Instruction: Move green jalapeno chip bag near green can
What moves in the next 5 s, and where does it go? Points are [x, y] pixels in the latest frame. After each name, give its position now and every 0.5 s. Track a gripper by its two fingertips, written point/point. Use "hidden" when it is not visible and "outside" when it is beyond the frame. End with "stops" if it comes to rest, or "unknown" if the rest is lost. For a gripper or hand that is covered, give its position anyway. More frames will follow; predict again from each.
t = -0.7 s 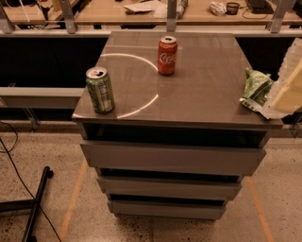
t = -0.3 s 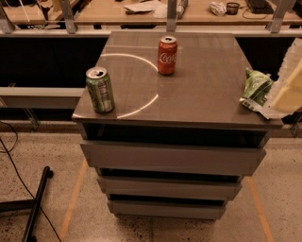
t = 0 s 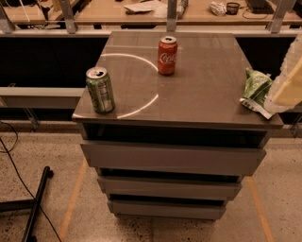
green jalapeno chip bag: [262, 93] [262, 93] [262, 93] [262, 93] [262, 93] [260, 96] [251, 92] [233, 83] [204, 66] [171, 69] [150, 74]
robot gripper: [268, 108]/[298, 0] [269, 104]/[284, 5] [265, 104]/[275, 18] [258, 106]/[269, 37] [252, 109]/[262, 55] [247, 107]/[254, 76] [240, 98]/[243, 79] [226, 85]/[226, 70] [199, 69]/[198, 53] [165, 72]/[164, 55] [144, 78]/[143, 61]

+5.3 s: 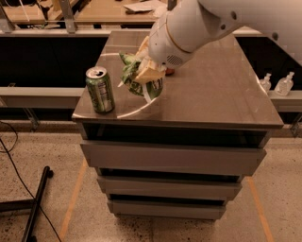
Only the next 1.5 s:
green jalapeno chip bag: [142, 77] [141, 78] [141, 82] [142, 87]

